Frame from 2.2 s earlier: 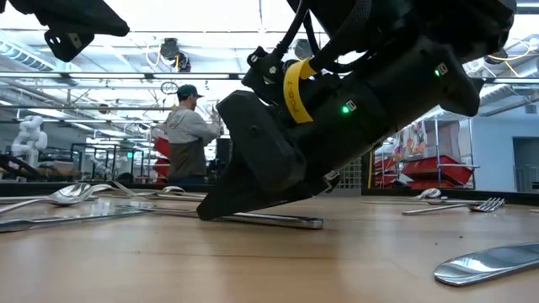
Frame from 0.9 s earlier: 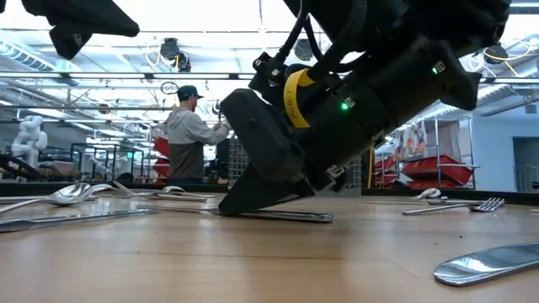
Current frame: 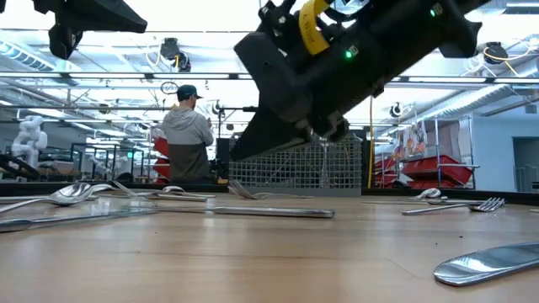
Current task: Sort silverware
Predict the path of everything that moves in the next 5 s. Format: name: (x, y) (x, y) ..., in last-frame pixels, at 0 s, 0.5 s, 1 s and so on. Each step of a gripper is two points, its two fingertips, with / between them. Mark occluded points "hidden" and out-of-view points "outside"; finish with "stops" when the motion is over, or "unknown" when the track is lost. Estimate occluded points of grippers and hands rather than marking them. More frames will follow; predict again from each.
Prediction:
silver table knife: (238, 211) (238, 211) (238, 211) (239, 211) (240, 210) (239, 209) (238, 208) (236, 209) (233, 210) (230, 210) (228, 208)
robot's left gripper: (146, 28)/(147, 25) (145, 28)/(146, 26) (145, 28)/(146, 25) (152, 37)/(153, 34) (145, 124)/(147, 121) (128, 160)/(140, 148) (122, 167)/(137, 154) (91, 204)/(111, 191) (110, 198)/(129, 185) (105, 211)/(124, 195) (86, 215)/(107, 198)
robot's right gripper: (238, 148)/(238, 148) (314, 183)/(316, 181) (318, 192)/(320, 190) (328, 203)/(330, 202) (334, 208)/(335, 207) (342, 223)/(345, 222) (343, 219)/(345, 219) (338, 215)/(340, 215) (334, 212)/(337, 212) (332, 210)/(335, 210) (330, 215)/(334, 216)

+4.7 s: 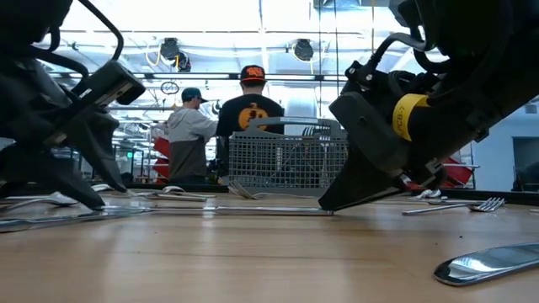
silver table knife: (230, 210) (226, 207) (226, 207) (226, 206) (227, 204) (227, 203) (227, 202) (217, 205) (213, 207) (212, 207) (208, 209)
robot's left gripper: (94, 213)/(115, 197) (97, 215)/(117, 200) (103, 216)/(122, 202) (107, 230)/(126, 217) (118, 223)/(132, 213) (133, 211)/(133, 211) (139, 206)/(139, 206) (146, 199)/(146, 199) (147, 196)/(150, 193) (131, 192)/(143, 182) (96, 163)/(111, 149)
robot's right gripper: (332, 211)/(335, 211) (330, 216)/(334, 216) (330, 216)/(334, 217) (330, 217)/(333, 217) (329, 216)/(333, 216) (329, 216)/(332, 216) (329, 216)/(332, 216) (310, 202)/(316, 203) (314, 208)/(324, 208) (317, 210)/(326, 211) (319, 212)/(328, 213)

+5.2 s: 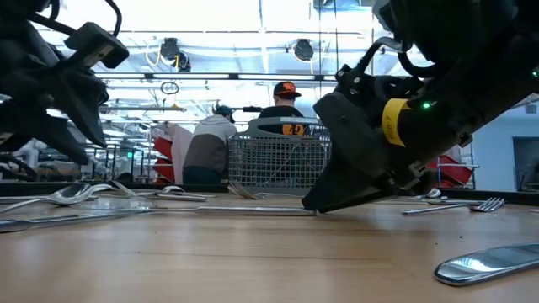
silver table knife: (206, 210) (205, 210) (202, 210) (202, 210) (202, 210) (198, 211) (190, 211) (179, 212) stops
robot's left gripper: (86, 162)/(102, 148) (80, 160)/(97, 146) (90, 159)/(107, 145) (62, 156)/(81, 141) (70, 131)/(88, 113) (80, 129)/(97, 111) (109, 123)/(122, 106) (125, 115)/(136, 98) stops
robot's right gripper: (316, 212)/(326, 213) (313, 209)/(324, 212) (301, 212)/(313, 217) (300, 213)/(313, 220) (301, 212)/(312, 218) (307, 217)/(307, 217) (299, 209)/(299, 209) (283, 190)/(284, 190) (233, 114)/(233, 114) (185, 125)/(185, 125) (161, 154)/(161, 154)

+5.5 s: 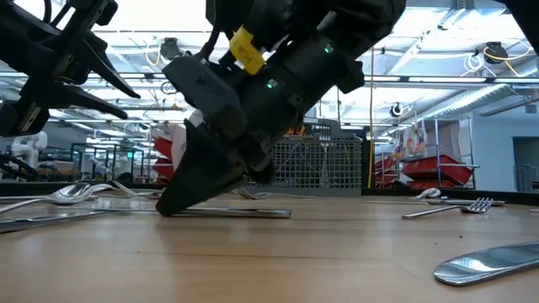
silver table knife: (177, 212) (187, 211) (198, 211) (205, 210) (205, 210) (205, 210) (205, 210) (204, 210) (199, 210) (193, 210) (191, 210)
robot's left gripper: (129, 115)/(139, 99) (128, 116)/(138, 99) (122, 126)/(133, 110) (126, 151)/(138, 137) (130, 150)/(142, 137) (135, 144)/(146, 130) (135, 144)/(146, 130) (134, 145)/(146, 131) (133, 147)/(144, 132) (101, 188)/(116, 177) (104, 204)/(120, 193)
robot's right gripper: (166, 196)/(166, 196) (181, 202)/(181, 202) (202, 164)/(202, 164) (239, 154)/(239, 154) (265, 156)/(265, 156) (282, 166)/(282, 166) (277, 181)/(277, 181) (274, 178)/(274, 178) (267, 202)/(267, 202) (274, 221)/(274, 221) (276, 224)/(276, 224)

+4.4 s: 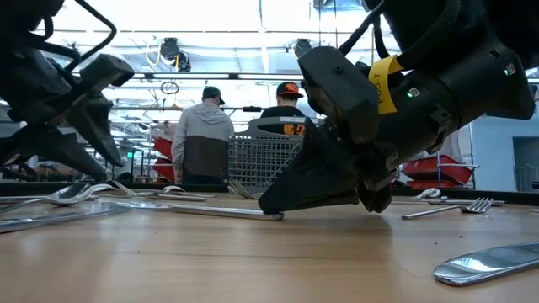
silver table knife: (194, 210) (191, 210) (191, 210) (186, 210) stops
silver table knife: (51, 220) (51, 220) (51, 219) (43, 219) (37, 218) stops
silver spoon: (49, 199) (49, 199) (49, 199) (48, 199) (42, 199) (38, 199) stops
robot's left gripper: (106, 180)/(121, 169) (94, 207)/(111, 196) (111, 208)/(132, 195) (96, 217)/(119, 203) (62, 214)/(84, 203) (50, 214)/(73, 202) (58, 232)/(82, 218) (51, 223)/(76, 212) (69, 218)/(91, 208) (86, 220)/(107, 209) (97, 217)/(116, 206)

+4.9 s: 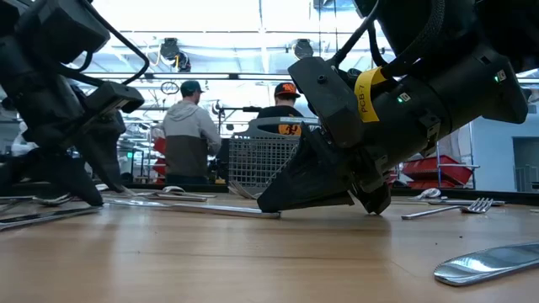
silver table knife: (185, 208) (187, 208) (189, 208) (191, 209) (203, 206) (215, 202) (224, 199) (232, 195) (234, 194) stops
robot's left gripper: (94, 218)/(113, 207) (108, 213)/(116, 208) (117, 214)/(122, 209) (123, 206)/(123, 206) (127, 198)/(127, 198) (132, 193)/(132, 193) (145, 180)/(145, 180) (151, 173)/(151, 173) (155, 171)/(155, 171) stops
robot's right gripper: (277, 224)/(277, 224) (277, 225)/(277, 225) (277, 226)/(277, 226) (277, 227)/(277, 227) (262, 198)/(262, 198) (241, 151)/(249, 160) (231, 130)/(240, 138) (231, 137)/(239, 143) (230, 146)/(239, 152) (227, 153)/(236, 158) (226, 155)/(235, 161)

